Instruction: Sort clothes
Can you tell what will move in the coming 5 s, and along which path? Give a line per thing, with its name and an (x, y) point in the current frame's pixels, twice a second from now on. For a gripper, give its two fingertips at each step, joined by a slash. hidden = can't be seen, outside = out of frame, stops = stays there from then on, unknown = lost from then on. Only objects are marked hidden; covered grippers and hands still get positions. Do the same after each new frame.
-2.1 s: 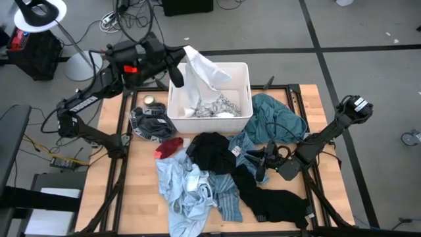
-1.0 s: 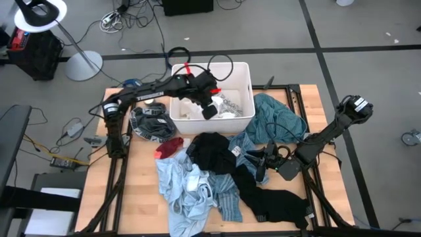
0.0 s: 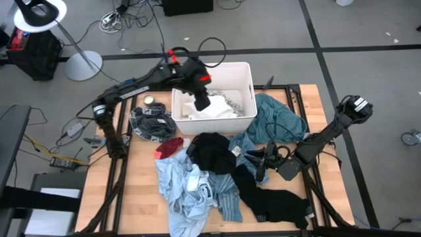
gray boxer briefs: (153, 123) (153, 123) (153, 123) (153, 123) (153, 123) (153, 123) (153, 123) (154, 121) (154, 108) (161, 87) (174, 79)
robot's left gripper: (205, 89)/(207, 94) (180, 96)/(182, 100) (147, 102)/(150, 105) (147, 111)/(153, 116) (149, 117)/(155, 121) (150, 123)/(156, 127) (149, 124)/(149, 124) (147, 111)/(147, 111) (142, 85)/(142, 85) (157, 61)/(157, 61) (178, 44)/(178, 44)

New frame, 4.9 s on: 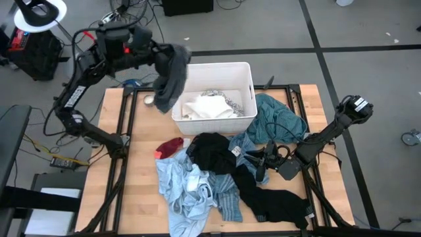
gray boxer briefs: (171, 76) (186, 93) (198, 106) (204, 111) (207, 109) (208, 106) stops
robot's left gripper: (174, 47)/(174, 47) (190, 65)/(190, 65) (204, 89)/(204, 89) (215, 103)/(215, 104) (218, 104)/(219, 105) (218, 93)/(220, 96) (205, 91)/(207, 95) (191, 108)/(192, 112) (168, 123)/(169, 128) (158, 127)/(158, 132) (155, 127)/(156, 131)
robot's right gripper: (244, 157)/(246, 153) (244, 157)/(246, 153) (244, 157)/(246, 153) (244, 159)/(245, 155) (244, 160)/(246, 156) (244, 160)/(246, 156) (244, 160)/(246, 156) (244, 160)/(246, 156) (240, 157)/(241, 153) (230, 157)/(231, 152) (210, 162)/(211, 157)

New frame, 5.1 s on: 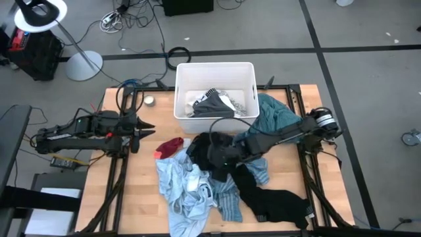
black underwear: (212, 153) (212, 153) (212, 153) (211, 153) (204, 132) (212, 102) (221, 81) (227, 90) (227, 102) stops
robot's left gripper: (155, 127)/(156, 131) (163, 131)/(163, 135) (166, 142)/(165, 146) (166, 144)/(165, 149) (166, 144)/(165, 148) (166, 144)/(165, 148) (166, 144)/(165, 148) (166, 144)/(165, 148) (166, 144)/(165, 148) (166, 143)/(165, 148) (166, 138)/(166, 143)
robot's right gripper: (210, 162)/(211, 156) (211, 158)/(213, 148) (211, 156)/(212, 155) (207, 139)/(207, 139) (207, 96)/(207, 96) (208, 54)/(208, 54) (222, 16)/(222, 16) (225, 61)/(225, 61) (221, 86)/(222, 85) (222, 95)/(228, 93) (218, 86)/(224, 82)

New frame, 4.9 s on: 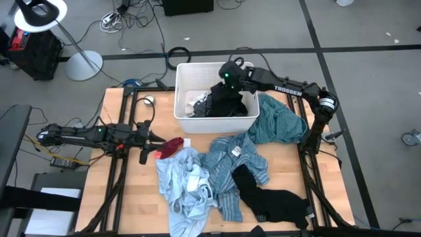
long black garment: (270, 200) (270, 200) (270, 200) (270, 200) (270, 200) (270, 200) (270, 200) (267, 195) (254, 172) (238, 139) (234, 124)
robot's right gripper: (218, 88)/(225, 84) (223, 84)/(230, 78) (235, 106)/(241, 99) (245, 147)/(250, 139) (258, 190)/(262, 182) (258, 199)/(262, 192) (258, 199)/(262, 192) (260, 191)/(260, 191) (251, 163)/(251, 163) (234, 112)/(234, 112) (222, 57)/(223, 57)

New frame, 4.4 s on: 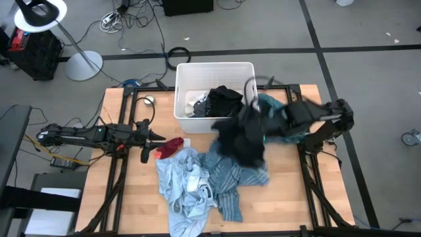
long black garment: (239, 142) (235, 127) (231, 112) (227, 101) stops
robot's right gripper: (237, 123)/(237, 123) (221, 65)/(221, 65) (230, 66)/(230, 65) (228, 95)/(228, 95) (229, 101)/(229, 101) (225, 102)/(230, 99) (222, 93)/(228, 88) (223, 103)/(227, 97) (228, 127)/(231, 119) (235, 155)/(238, 147) (231, 171)/(232, 162)

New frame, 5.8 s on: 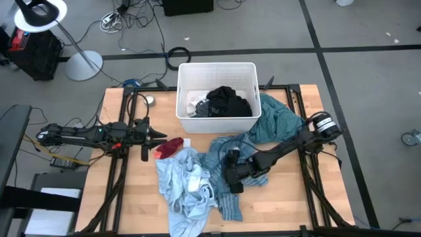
blue striped shirt: (232, 171) (222, 168) (213, 160) (205, 138) (197, 116) (192, 96) (201, 83) (210, 71) (215, 64) (210, 83) (211, 97)
robot's right gripper: (224, 179)/(224, 165) (213, 165)/(213, 164) (206, 156)/(207, 155) (199, 138)/(199, 137) (195, 104)/(195, 103) (200, 54)/(201, 53) (212, 22)/(213, 21) (223, 3)/(224, 2) (219, 28)/(220, 27) (205, 58)/(206, 58) (208, 86)/(208, 86)

